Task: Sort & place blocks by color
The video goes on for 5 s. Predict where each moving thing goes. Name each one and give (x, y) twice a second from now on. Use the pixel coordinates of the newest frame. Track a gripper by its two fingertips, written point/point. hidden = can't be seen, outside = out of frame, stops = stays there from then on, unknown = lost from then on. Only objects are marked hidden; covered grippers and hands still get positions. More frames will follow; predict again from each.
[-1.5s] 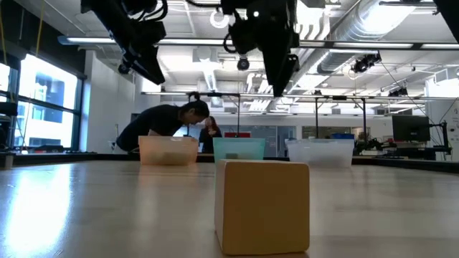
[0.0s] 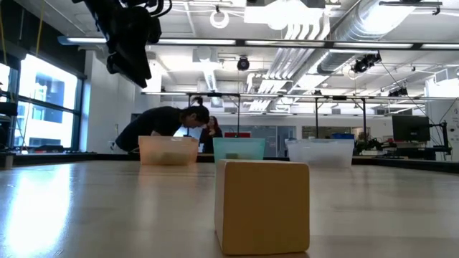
yellow wooden block: (262, 207) (262, 207) (262, 207) (252, 192) (237, 167) (221, 141) (223, 125) (229, 114) (237, 117) (240, 131) (242, 160)
robot's left gripper: (146, 88)/(150, 81) (146, 88)/(150, 81) (142, 89)/(146, 83) (142, 90)/(146, 83) (142, 90)/(146, 84) (140, 91)/(143, 86) (142, 90)/(145, 86) (150, 87)/(152, 83) (164, 80)/(166, 77) stops
robot's right gripper: outside (256, 17)/(221, 79) (269, 146)/(232, 156) (288, 223)/(252, 209) (244, 198)/(234, 196) (222, 147)/(221, 147) (219, 124)/(221, 124) (225, 118)/(230, 118) (230, 118)/(236, 119) (230, 137)/(236, 138) (230, 141)/(243, 144)

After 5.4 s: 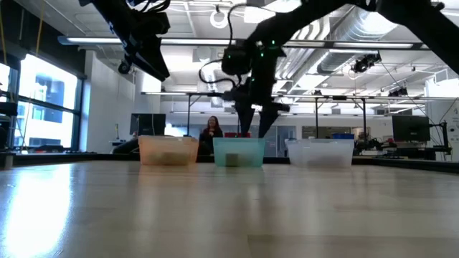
robot's right gripper: (244, 137)/(259, 139) (255, 120)/(270, 118) (295, 110)/(302, 104) (338, 108)/(338, 99) (449, 105)/(440, 100) outside outside outside outside outside outside

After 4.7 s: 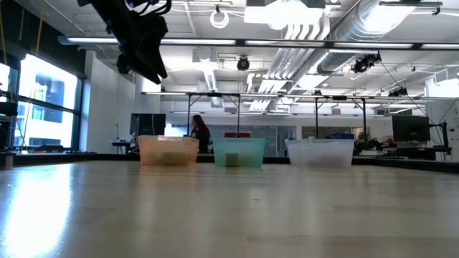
tan wooden block: hidden hidden (303, 131) (293, 121) (307, 121) (319, 144) (318, 159) stops
robot's left gripper: (160, 84)/(166, 79) (159, 84)/(164, 80) (167, 79)/(170, 76) (172, 75)/(175, 72) (172, 75)/(176, 72) (169, 62)/(174, 57) (141, 47)/(145, 41) (130, 48)/(131, 37) (122, 43)/(120, 29) (129, 67)/(127, 54) (129, 78)/(126, 66)
robot's right gripper: outside outside (305, 140)/(310, 140) (279, 122)/(285, 122) (299, 123)/(305, 123) (313, 141)/(320, 141) (299, 129)/(312, 130) (273, 94)/(286, 98) (257, 73)/(270, 79) (255, 48)/(266, 56) (299, 23)/(309, 30)

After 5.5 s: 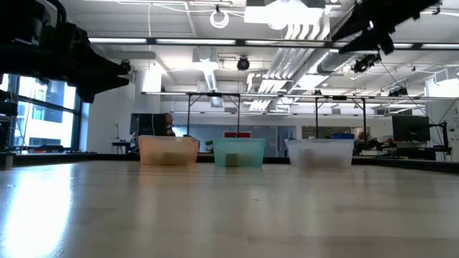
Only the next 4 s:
robot's right gripper: (330, 40)/(337, 50) (344, 88)/(350, 98) (354, 85)/(356, 97) (358, 92)/(360, 105) (358, 97)/(362, 110) stops

